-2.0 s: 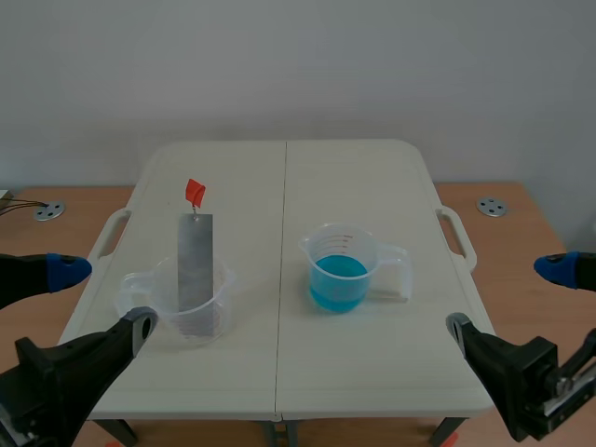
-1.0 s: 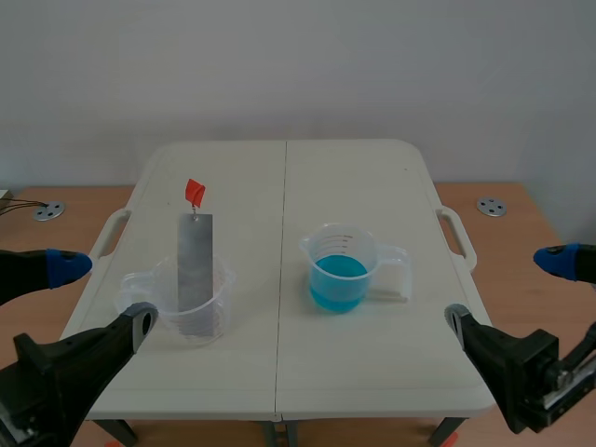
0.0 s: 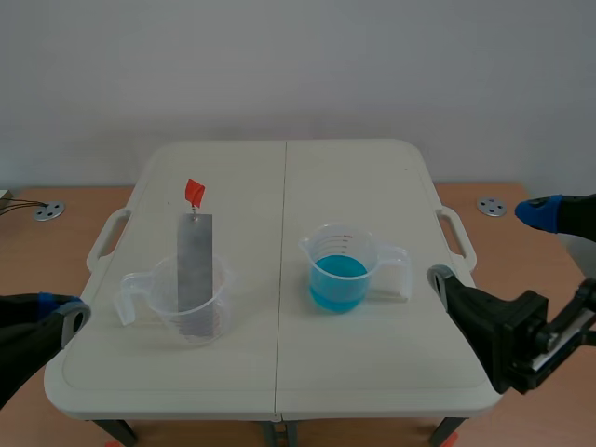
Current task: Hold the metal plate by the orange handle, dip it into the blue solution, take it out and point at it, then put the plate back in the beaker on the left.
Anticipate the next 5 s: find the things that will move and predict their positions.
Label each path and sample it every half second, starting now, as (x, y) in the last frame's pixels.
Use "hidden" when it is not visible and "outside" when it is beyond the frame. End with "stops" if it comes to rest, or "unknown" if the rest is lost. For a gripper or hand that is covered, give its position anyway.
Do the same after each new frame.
robot's left gripper: (65, 296) outside outside outside outside outside outside stops
robot's right gripper: (488, 248) (412, 198) (328, 172) (282, 202) (242, 196) (211, 201) (188, 179) (194, 193) (199, 191) (198, 190) (165, 203)

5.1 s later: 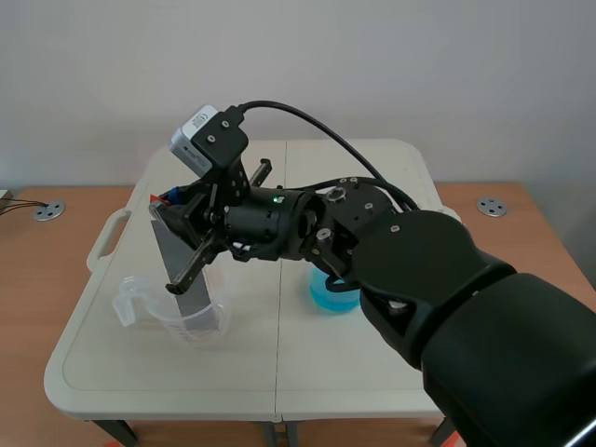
metal plate with orange handle: (184, 270) (186, 261) (170, 227) (167, 195) (222, 157) (277, 119) (309, 121) (340, 123) (360, 123) (364, 122) (359, 123)
robot's left gripper: outside outside outside outside outside outside (17, 262) (159, 184) (218, 216) (261, 200) (288, 190)
robot's right gripper: (163, 208) (174, 194) (158, 161) (130, 113) (149, 42) (279, 9) (365, 22) (368, 36) (381, 21) stops

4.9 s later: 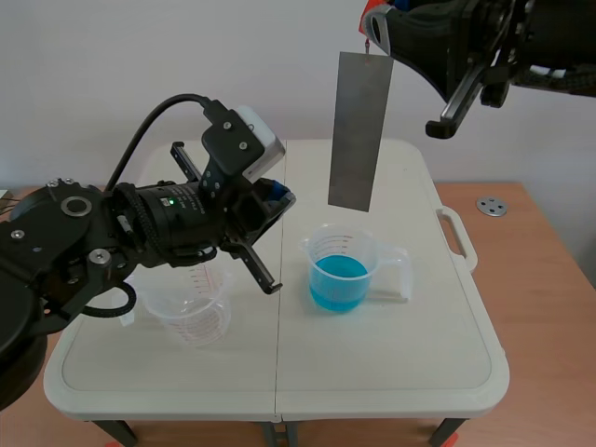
metal plate with orange handle: (359, 123) (359, 123) (359, 124) (362, 125) (365, 135) (360, 160) (352, 198) (345, 237) (347, 243) stops
robot's left gripper: (280, 188) (295, 195) (292, 197) (199, 225) (88, 274) outside outside stops
robot's right gripper: (381, 21) (381, 21) (381, 21) (380, 24) (392, 38) (378, 77) (355, 151) (345, 188) (345, 198) (345, 203) (345, 203)

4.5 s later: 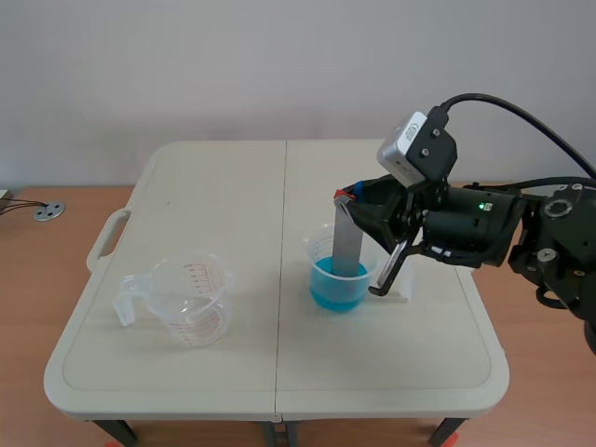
metal plate with orange handle: (347, 246) (347, 246) (347, 246) (347, 246) (347, 246) (347, 246) (347, 238) (349, 216) (347, 184) (345, 149) (351, 121)
robot's left gripper: outside outside outside outside outside outside outside outside outside (30, 263) (119, 185)
robot's right gripper: (345, 203) (345, 203) (345, 203) (345, 203) (345, 203) (345, 202) (345, 199) (353, 161) (358, 122) (362, 68) (372, 28)

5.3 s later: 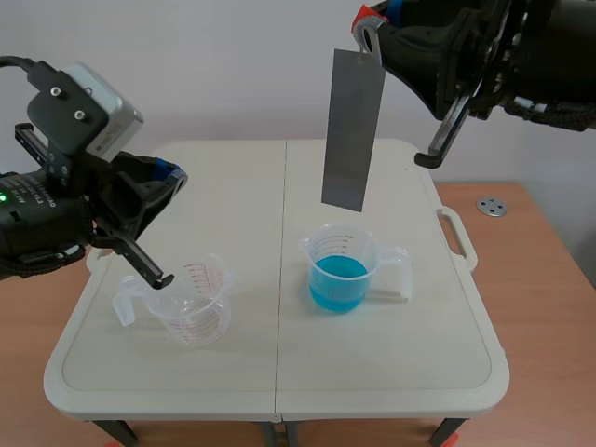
metal plate with orange handle: (352, 123) (352, 123) (353, 123) (353, 123) (354, 123) (354, 122) (352, 118) (315, 139) (265, 133) (220, 135) (182, 137)
robot's left gripper: (166, 167) (221, 163) (272, 165) (293, 179) (289, 178) (208, 193) (79, 196) outside outside outside outside
robot's right gripper: (372, 29) (372, 29) (372, 30) (372, 30) (372, 30) (372, 29) (372, 21) (334, 44) (270, 26) (204, 34) (152, 41)

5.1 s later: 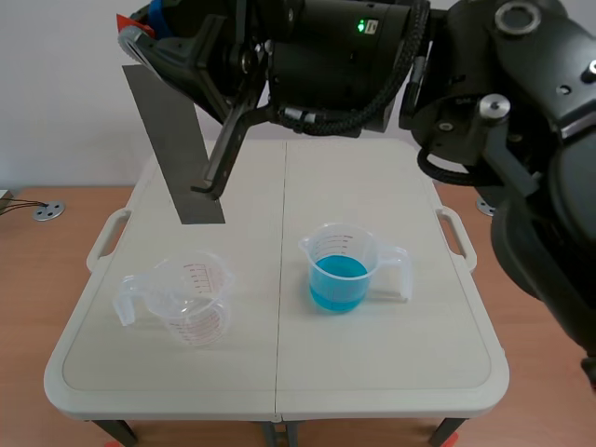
metal plate with orange handle: (175, 137) (168, 168) (159, 195) (165, 212) (173, 238) (181, 261) (187, 274) (193, 275) (198, 269) (203, 264) (203, 264)
robot's right gripper: (141, 38) (135, 79) (136, 116) (132, 141) (149, 170) (163, 204) (168, 226) (168, 227) (169, 226) (198, 180) (268, 131)

